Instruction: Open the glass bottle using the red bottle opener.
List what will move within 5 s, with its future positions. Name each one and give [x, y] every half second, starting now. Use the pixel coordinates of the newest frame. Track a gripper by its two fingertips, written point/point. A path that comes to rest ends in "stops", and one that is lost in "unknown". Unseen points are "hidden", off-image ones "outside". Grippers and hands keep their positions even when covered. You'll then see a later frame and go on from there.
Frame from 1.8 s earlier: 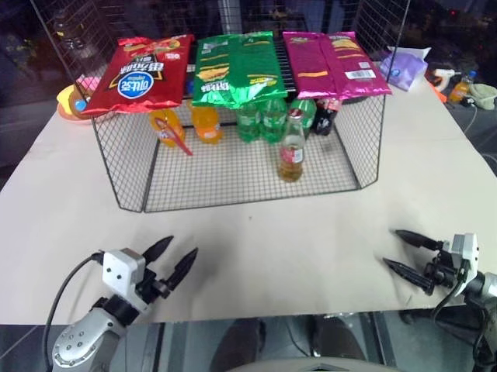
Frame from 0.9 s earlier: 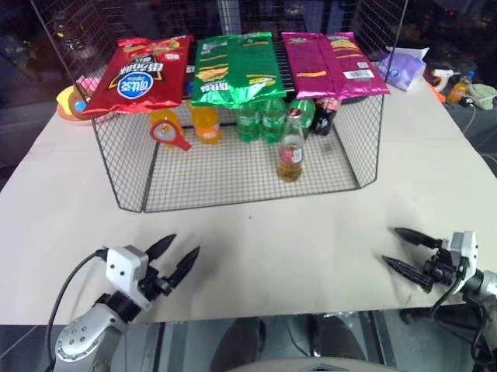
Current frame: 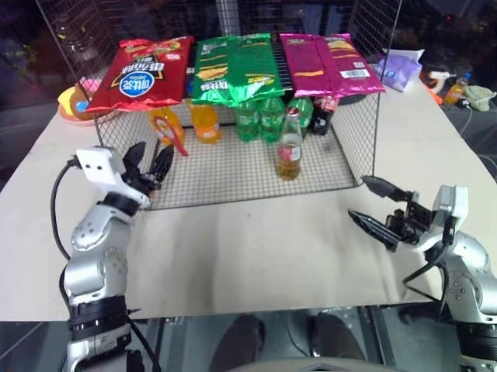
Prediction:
red bottle opener: [169, 134] [168, 136] [167, 137] [165, 137] [161, 136] [153, 137] [151, 138] [151, 138] [144, 137] [147, 133] [184, 126]
left gripper: [144, 142]/[172, 144] [154, 132]/[184, 133] [158, 124]/[188, 124] [158, 119]/[180, 121] [159, 118]/[169, 119] [149, 117]/[158, 118] [146, 119]/[155, 120] [148, 124]/[155, 124] [141, 123]/[148, 124] [143, 118]/[150, 119] [184, 113]/[191, 114]
right gripper: [361, 177]/[348, 211] [361, 181]/[346, 214] [360, 184]/[345, 216] [360, 184]/[344, 217] [359, 185]/[344, 217] [359, 186]/[344, 218] [359, 186]/[344, 217] [360, 186]/[345, 217] [360, 185]/[344, 216] [358, 187]/[344, 218] [347, 196]/[336, 227]

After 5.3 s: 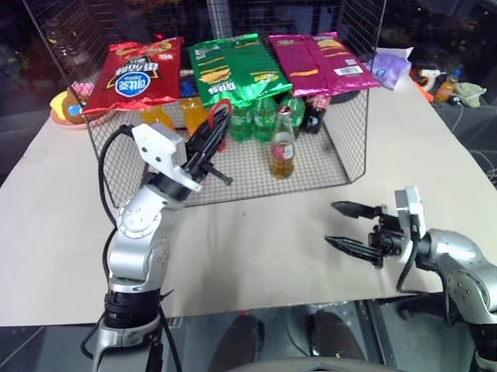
red bottle opener: [221, 121] [243, 135] [268, 150] [293, 166] [294, 166] [313, 155] [339, 148] [357, 148] [358, 151] [356, 150] [354, 153]
glass bottle with amber liquid: [283, 147] [283, 147] [283, 147] [283, 147] [283, 147] [284, 147] [285, 146] [286, 146] [285, 146] [283, 145] [275, 162]
red metal bottle cap: [286, 110] [286, 110] [286, 110] [286, 110] [286, 110] [287, 109] [288, 108] [289, 108] [287, 108] [283, 108] [275, 127]
left gripper: [224, 109]/[230, 112] [247, 123]/[253, 127] [273, 140]/[277, 144] [298, 157]/[302, 160] [301, 157]/[305, 160] [291, 153]/[302, 164] [277, 135]/[300, 152] [270, 114]/[303, 134] [280, 118]/[307, 136] [279, 126]/[302, 139] [270, 137]/[296, 154]
right gripper: [331, 204]/[325, 237] [318, 199]/[312, 230] [306, 194]/[298, 223] [294, 190]/[285, 215] [287, 194]/[284, 205] [304, 182]/[301, 188] [326, 172]/[324, 177] [342, 171]/[340, 175] stops

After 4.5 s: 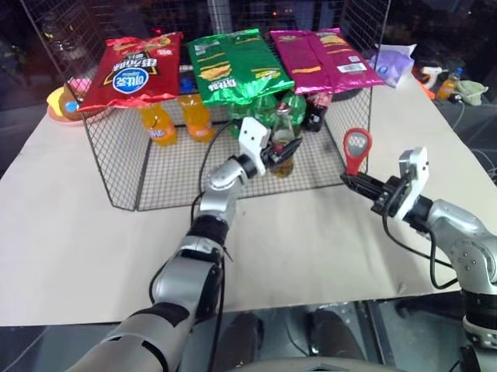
red bottle opener: [356, 150] [354, 153] [351, 157] [349, 161] [349, 162] [348, 162] [336, 162] [325, 162] stops
glass bottle with amber liquid: [283, 145] [275, 162] [267, 179] [261, 193] stops
red metal bottle cap: [283, 108] [275, 127] [266, 147] [258, 162] stops
left gripper: [279, 126]/[302, 139] [270, 137]/[296, 154] [262, 148]/[289, 170] [255, 158]/[284, 183] [251, 160]/[280, 185] [256, 164]/[275, 178] [253, 162]/[274, 179] [250, 163]/[275, 185] [251, 162]/[278, 186] stops
right gripper: [342, 173]/[340, 177] [342, 174]/[339, 178] [342, 175]/[338, 179] [342, 176]/[338, 181] [342, 177]/[339, 182] [342, 177]/[337, 181] [332, 176]/[328, 181] [323, 174]/[319, 180] stops

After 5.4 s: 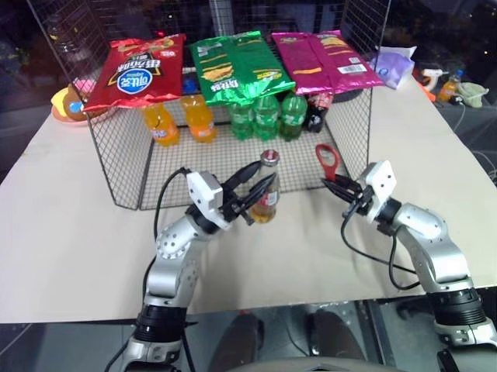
red bottle opener: [328, 162] [303, 143] [278, 157] [275, 158] [273, 157] [269, 152] [272, 152] [277, 151] [274, 153] [301, 145] [326, 179]
red metal bottle cap: [269, 157] [269, 157] [266, 159] [264, 160] [262, 160] [257, 170] [248, 203] [247, 229] stops
left gripper: [261, 162]/[276, 174] [260, 163]/[274, 174] [258, 164]/[273, 175] [257, 164]/[272, 175] [256, 164]/[270, 174] [256, 163]/[273, 173] [258, 163]/[274, 173] [259, 162]/[273, 174] [251, 168]/[278, 188] [245, 173]/[270, 192] [217, 191]/[241, 210]
right gripper: [325, 175]/[321, 180] [307, 152]/[303, 159] [285, 156]/[281, 162] [285, 153]/[283, 161] [285, 150]/[283, 159] [285, 132]/[283, 142] [284, 141]/[281, 150] [285, 154]/[280, 161] [280, 164]/[274, 169] [304, 158]/[299, 163] [330, 192]/[322, 200]

